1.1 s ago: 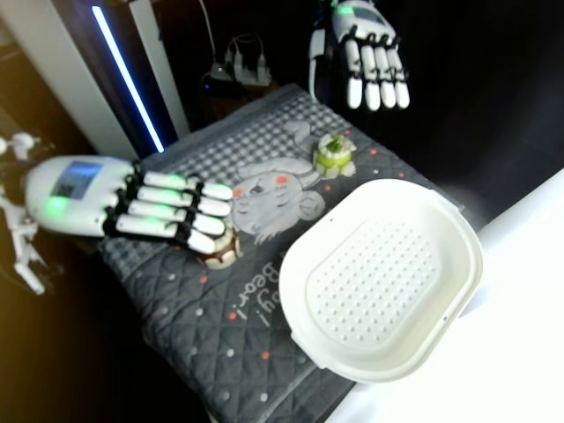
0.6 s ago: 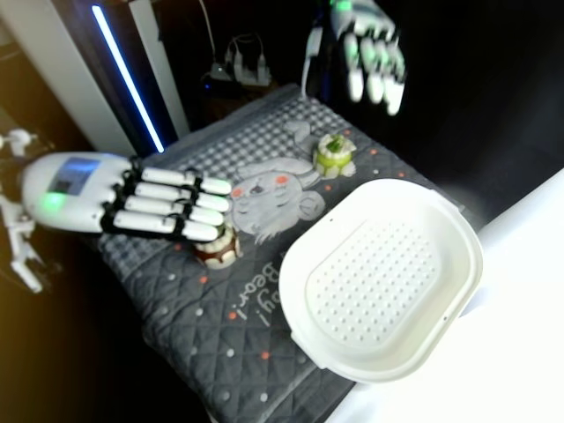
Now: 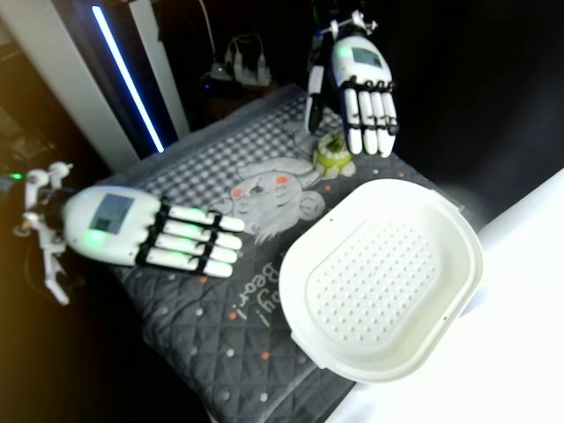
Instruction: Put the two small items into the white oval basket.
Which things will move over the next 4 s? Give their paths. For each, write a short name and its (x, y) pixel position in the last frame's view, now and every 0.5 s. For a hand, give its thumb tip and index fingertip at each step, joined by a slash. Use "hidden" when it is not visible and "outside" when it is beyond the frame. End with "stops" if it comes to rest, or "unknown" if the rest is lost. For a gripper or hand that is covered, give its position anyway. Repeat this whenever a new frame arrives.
green toy cake: (333, 155) (333, 155) (334, 143) (341, 131) (366, 128) (390, 166) (387, 213) (370, 241) (359, 246)
chocolate toy cake: (217, 244) (217, 244) (203, 240) (198, 234) (219, 225) hidden hidden (419, 280) (420, 271)
left robot hand: (187, 220)/(244, 226) (197, 226)/(259, 232) (191, 225)/(226, 244) (185, 219)/(224, 238) (221, 210)/(267, 230) (294, 222)/(347, 234) (307, 231)/(371, 231) (278, 193)/(347, 187) (238, 159)/(305, 146)
right robot hand: (308, 132)/(356, 153) (302, 149)/(342, 183) (312, 147)/(339, 160) (319, 143)/(349, 151) (342, 147)/(379, 147) (363, 183)/(418, 189) (356, 191)/(440, 216) (360, 138)/(471, 147) (375, 81)/(500, 46)

